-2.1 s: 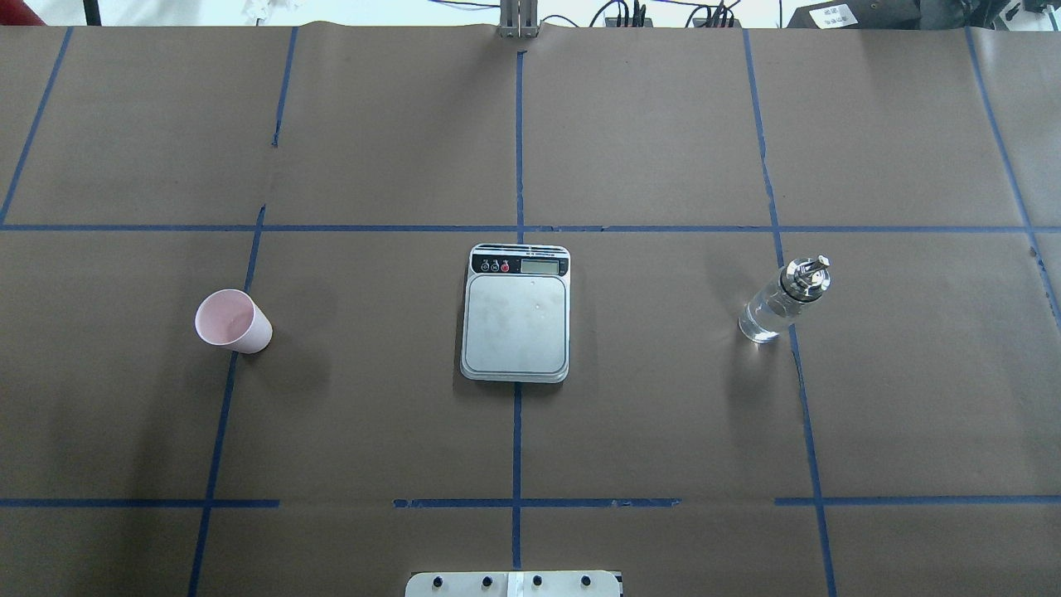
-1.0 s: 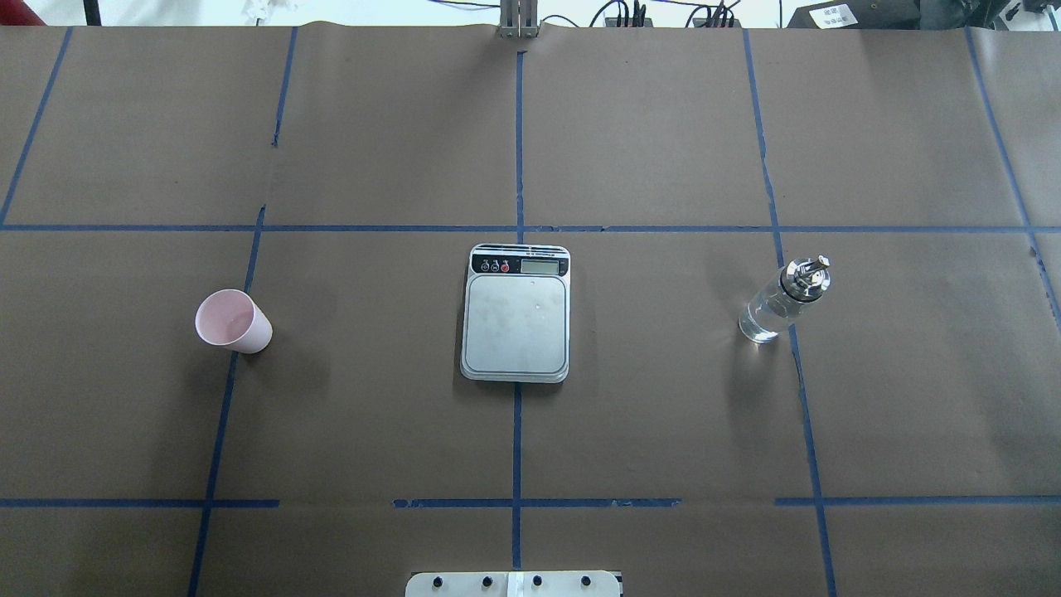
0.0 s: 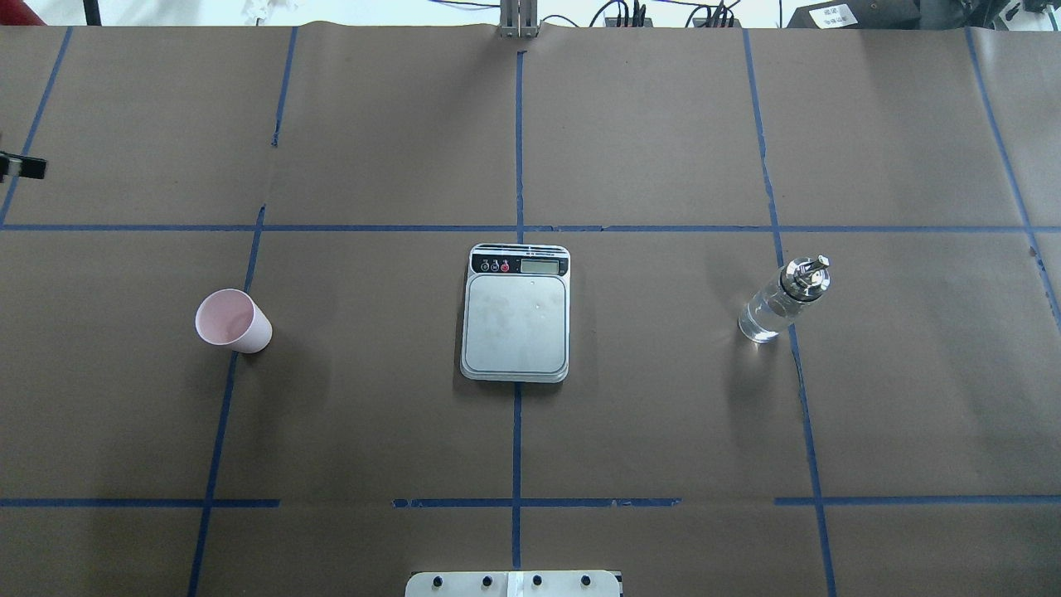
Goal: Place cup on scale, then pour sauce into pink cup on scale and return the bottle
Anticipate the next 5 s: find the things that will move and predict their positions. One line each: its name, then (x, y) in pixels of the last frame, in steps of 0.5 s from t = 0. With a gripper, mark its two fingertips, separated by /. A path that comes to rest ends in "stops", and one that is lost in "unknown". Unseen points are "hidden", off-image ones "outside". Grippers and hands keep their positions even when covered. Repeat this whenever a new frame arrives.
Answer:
pink cup: (234, 320) (234, 320) (235, 320) (235, 320) (262, 311) (299, 297) (337, 284) (436, 282) (512, 284) stops
robot's left gripper: (81, 167)/(124, 187) (150, 224)/(207, 235) (192, 289)/(238, 294) (199, 310)/(244, 315) (212, 318)/(229, 320) (227, 316)/(229, 317) (305, 287)/(307, 288) (429, 284)/(431, 284) (492, 285)/(494, 285) (493, 289)/(497, 288) (472, 293)/(515, 289)

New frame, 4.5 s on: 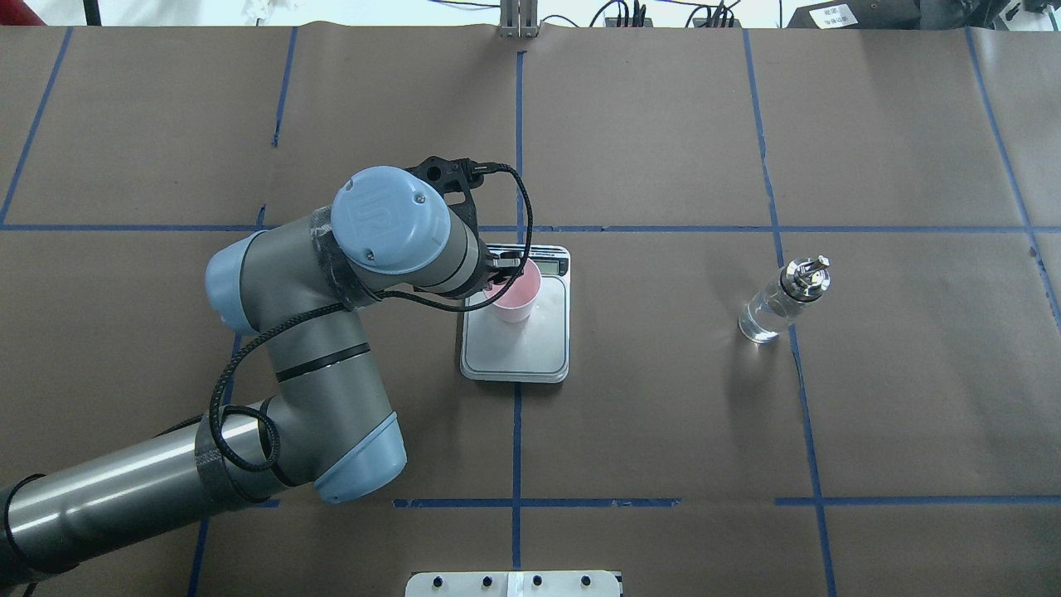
robot's left gripper: (493, 289)/(498, 289) (471, 293)/(516, 288) (336, 237)/(404, 252) (73, 116)/(139, 147) outside outside outside stops
robot's right gripper: outside outside outside (983, 188)/(1042, 187) (848, 230)/(914, 235) (770, 322)/(842, 320) (743, 360)/(811, 356) (750, 356)/(811, 353) (735, 337)/(797, 331) (746, 317)/(809, 312) (741, 303)/(804, 298)

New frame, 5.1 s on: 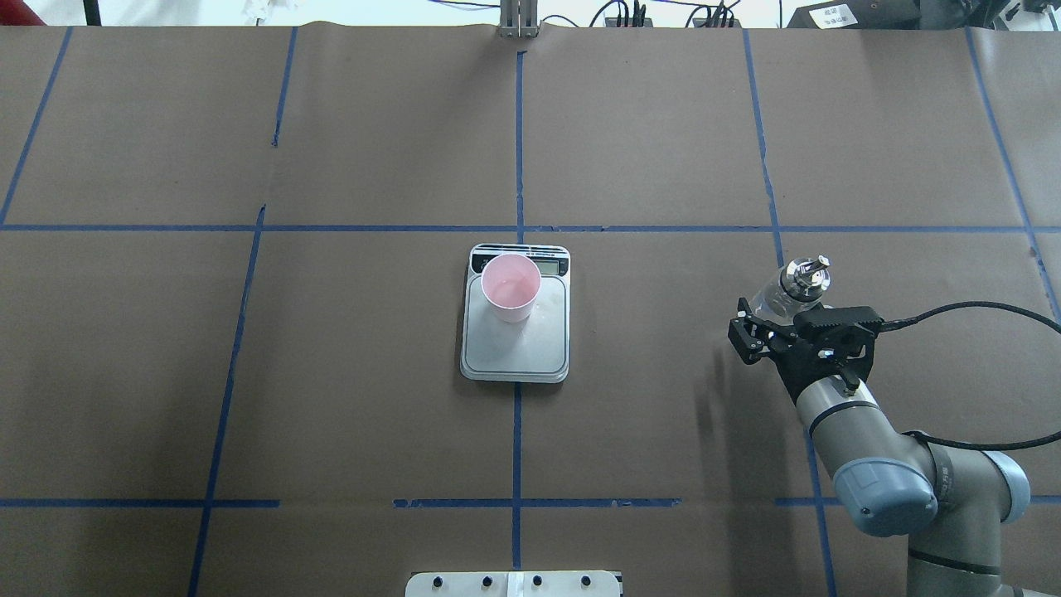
clear glass bottle with metal spout: (782, 300) (784, 296) (778, 286) (761, 264) (732, 245) (680, 222) (639, 215) stops
robot's right gripper: (741, 302)/(804, 298) (748, 293)/(795, 290) (749, 279)/(794, 275) (727, 255)/(774, 244) (694, 238)/(741, 222) (643, 220)/(687, 199) (631, 216)/(664, 190) (633, 221)/(650, 191) (636, 215)/(643, 183) stops

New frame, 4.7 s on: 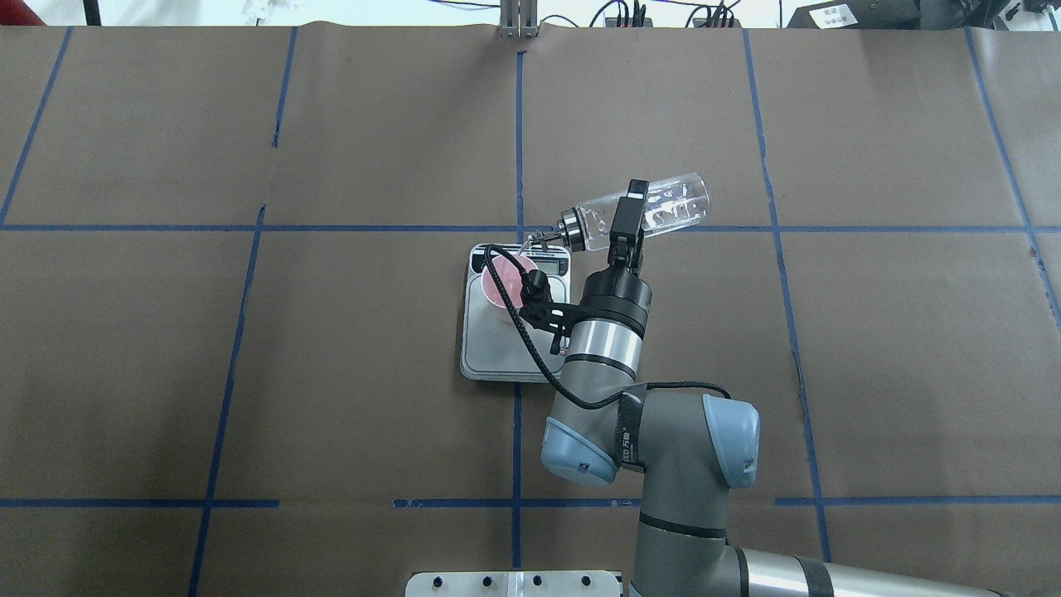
clear glass bottle with metal spout: (632, 212) (632, 212) (632, 212) (632, 212) (626, 219) (628, 229) (676, 251) (723, 274) (767, 290) (784, 295) (784, 297)
robot's right gripper: (638, 212)/(640, 180) (638, 213)/(640, 181) (637, 213)/(639, 181) (637, 213)/(639, 181) (630, 216)/(641, 185) (606, 228)/(643, 204) (606, 232)/(655, 220) (675, 267)/(719, 259) (734, 280)/(778, 273) (753, 285)/(797, 278) (751, 290)/(794, 283)

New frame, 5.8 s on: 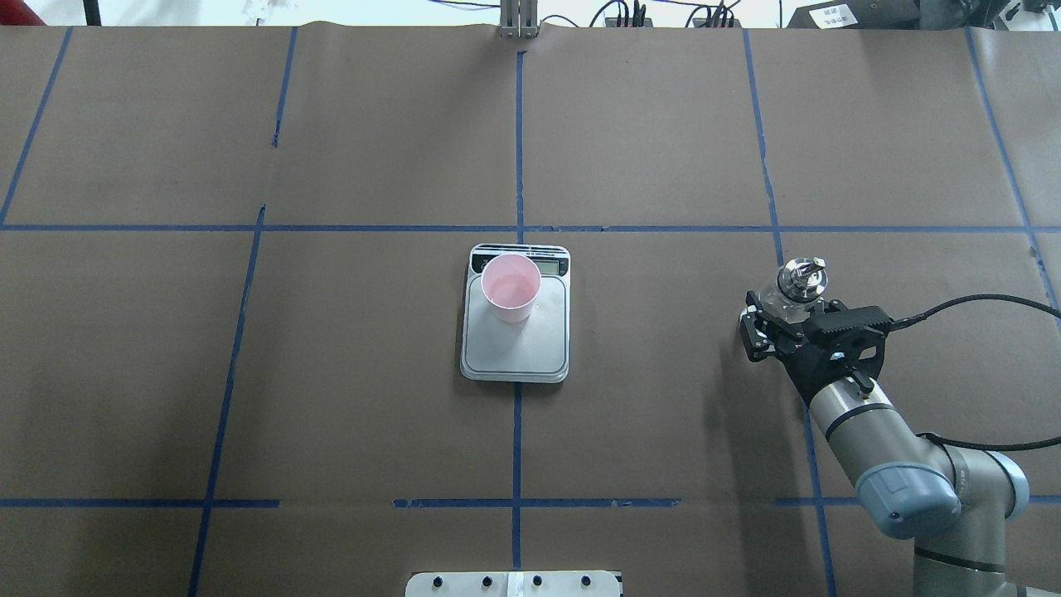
robot's right gripper: (750, 294)/(793, 287) (743, 300)/(805, 290) (745, 300)/(807, 291) (771, 318)/(832, 311) (765, 333)/(824, 325) (784, 348)/(844, 337) (836, 355)/(898, 338) (913, 316)/(975, 295) (1019, 276)/outside outside outside

